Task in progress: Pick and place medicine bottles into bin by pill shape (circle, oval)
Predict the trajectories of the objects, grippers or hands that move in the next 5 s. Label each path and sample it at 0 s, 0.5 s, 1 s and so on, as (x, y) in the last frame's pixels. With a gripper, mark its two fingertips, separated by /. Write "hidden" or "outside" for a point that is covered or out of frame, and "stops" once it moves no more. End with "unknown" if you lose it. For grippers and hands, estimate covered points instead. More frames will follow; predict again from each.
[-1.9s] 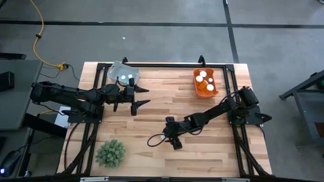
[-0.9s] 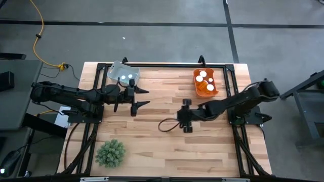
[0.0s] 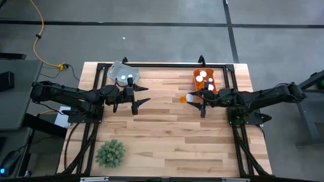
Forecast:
amber pill bottle with white cap: (186, 99) (197, 88) (205, 83) stops
robot's left gripper: (149, 89)/(150, 98) (149, 89)/(150, 98) (149, 89)/(150, 98) (149, 89)/(150, 98) (149, 89)/(150, 98) (148, 89)/(150, 97) (148, 89)/(150, 97) (148, 88)/(150, 97) (141, 91)/(142, 98) (129, 95)/(129, 95) (129, 101)/(129, 101)
robot's right gripper: (187, 101)/(188, 94) (192, 89)/(195, 83) (204, 83)/(210, 81) (201, 84)/(206, 82) (200, 85)/(207, 82) (192, 84)/(197, 78) (185, 95)/(187, 87) stops

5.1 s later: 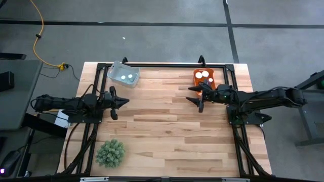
robot's right gripper: (186, 97)/(188, 89) (194, 97)/(194, 95) (197, 97)/(197, 97) (201, 100)/(201, 100) (201, 104)/(201, 104) (202, 104)/(202, 104) stops

